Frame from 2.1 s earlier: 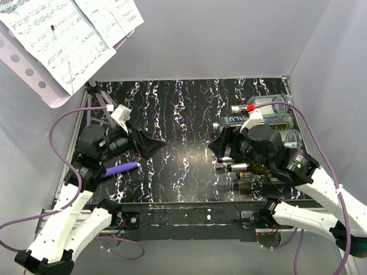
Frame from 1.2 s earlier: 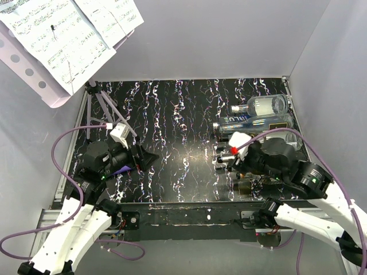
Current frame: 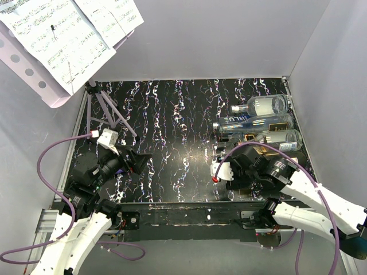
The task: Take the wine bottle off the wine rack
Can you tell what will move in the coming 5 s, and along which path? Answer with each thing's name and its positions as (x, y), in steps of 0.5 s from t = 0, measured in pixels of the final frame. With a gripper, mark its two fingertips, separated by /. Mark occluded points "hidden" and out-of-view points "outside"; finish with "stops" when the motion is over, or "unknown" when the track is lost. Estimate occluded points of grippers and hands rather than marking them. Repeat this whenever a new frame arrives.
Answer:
dark green wine bottle: (271, 164) (271, 164) (270, 164) (270, 164) (268, 166) (252, 167) (215, 158) (176, 134) (165, 127) stops
robot's right gripper: (237, 180)/(236, 163) (238, 177)/(237, 163) (237, 170)/(237, 163) (235, 168)/(234, 161) (235, 168)/(235, 160) (229, 173)/(229, 163) (193, 138)/(196, 130) (160, 112)/(164, 107) (150, 113)/(154, 107) (147, 111)/(156, 98) (157, 112)/(166, 98)

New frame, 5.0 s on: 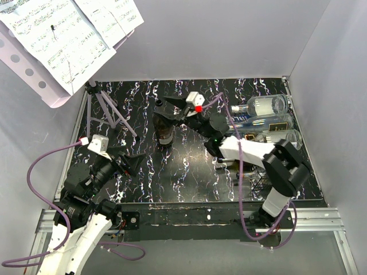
clear bottle with black cap: (272, 142) (272, 142) (272, 142) (272, 142) (272, 142) (272, 142) (272, 143) (271, 144) (271, 147) (270, 150) (268, 152)
robot's right gripper: (155, 111)/(164, 97) (189, 130)/(199, 113) (226, 146)/(229, 129) (242, 151)/(243, 137) (244, 153)/(245, 141) (245, 153)/(245, 141) (245, 149)/(245, 141) (246, 149)/(247, 140) (250, 158)/(251, 149) (250, 155)/(251, 147) (247, 151)/(249, 142)

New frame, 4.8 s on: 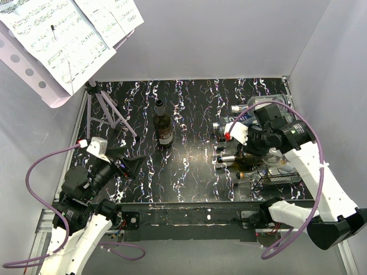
clear bottle with black cap: (269, 152) (266, 153) (265, 153) (258, 150) (241, 143) (213, 123) (197, 101) (200, 85) (203, 87) stops
robot's right gripper: (249, 153)/(251, 145) (244, 151)/(246, 142) (244, 148)/(246, 139) (243, 145)/(246, 136) (229, 135)/(233, 126) (196, 110)/(201, 102) (185, 83)/(191, 78) (192, 61)/(198, 58) (197, 68)/(204, 66) (193, 66)/(208, 61) (199, 46)/(217, 36)

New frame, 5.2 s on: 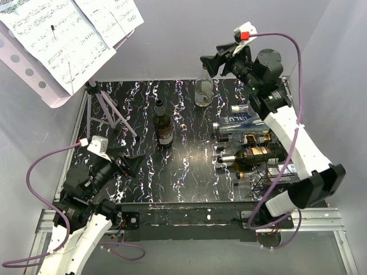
dark green wine bottle: (163, 125) (163, 125) (167, 118) (171, 112) (174, 81) stops
robot's left gripper: (127, 147)/(145, 154) (140, 121)/(158, 124) (152, 109)/(167, 112) (168, 92)/(172, 93) (175, 62)/(179, 63) (172, 61)/(183, 63) (168, 58)/(186, 62) (151, 63)/(172, 73) (153, 150)/(165, 164) (137, 149)/(153, 163) (132, 149)/(149, 163)
robot's right gripper: (201, 57)/(216, 48) (225, 102)/(243, 92) (230, 119)/(248, 107) (221, 126)/(235, 116) (222, 124)/(235, 114) (223, 123)/(238, 113) (223, 121)/(238, 111) (226, 121)/(242, 109) (229, 133)/(233, 117) (228, 135)/(228, 121) (230, 137)/(230, 123)

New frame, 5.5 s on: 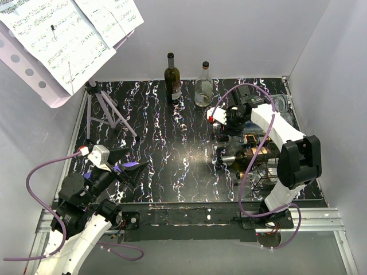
tall clear bottle with black and gold label: (260, 124) (260, 124) (260, 125) (260, 128) (259, 130) (257, 132) (250, 128) (238, 122) (211, 110) (194, 102) (172, 99)
robot's right gripper: (231, 136)/(231, 123) (231, 134)/(231, 126) (235, 132)/(235, 123) (239, 130)/(240, 120) (233, 132)/(234, 122) (229, 128)/(231, 119) (225, 120)/(228, 112) (217, 106)/(221, 97) (200, 87)/(206, 81) (184, 82)/(190, 77) (160, 77)/(165, 72)

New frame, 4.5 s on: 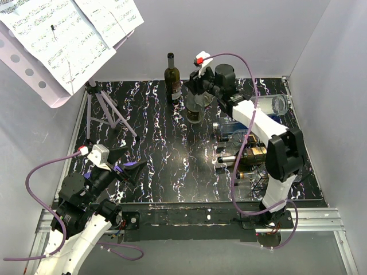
tall clear bottle with black and gold label: (194, 102) (172, 99) (164, 99) stops
robot's right gripper: (184, 82)/(190, 77) (160, 77)/(166, 72) (149, 83)/(155, 78) (148, 70)/(156, 61) (171, 70)/(182, 53) (223, 102)/(226, 86) (236, 116)/(237, 101) (241, 115)/(241, 103) (241, 113)/(240, 101) (240, 112)/(239, 105) (241, 109)/(241, 102)

